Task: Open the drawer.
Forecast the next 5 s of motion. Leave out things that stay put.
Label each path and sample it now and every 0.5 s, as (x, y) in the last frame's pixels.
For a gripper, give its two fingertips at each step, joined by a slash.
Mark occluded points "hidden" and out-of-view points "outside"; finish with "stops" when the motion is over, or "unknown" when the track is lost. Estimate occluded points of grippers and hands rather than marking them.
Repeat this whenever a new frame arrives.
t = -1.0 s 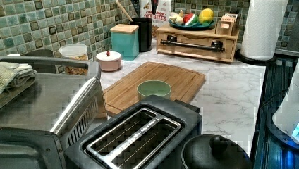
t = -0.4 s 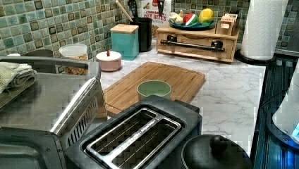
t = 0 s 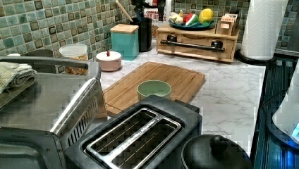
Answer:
black robot gripper: (140, 20)/(161, 21) (158, 19)/(169, 17) (170, 20)/(179, 16) (173, 25)/(183, 19) (174, 36)/(184, 28) (179, 48)/(186, 38) (179, 52)/(186, 41) (180, 54)/(187, 43) (180, 58)/(187, 47) (183, 62)/(189, 50) (183, 61)/(187, 53)

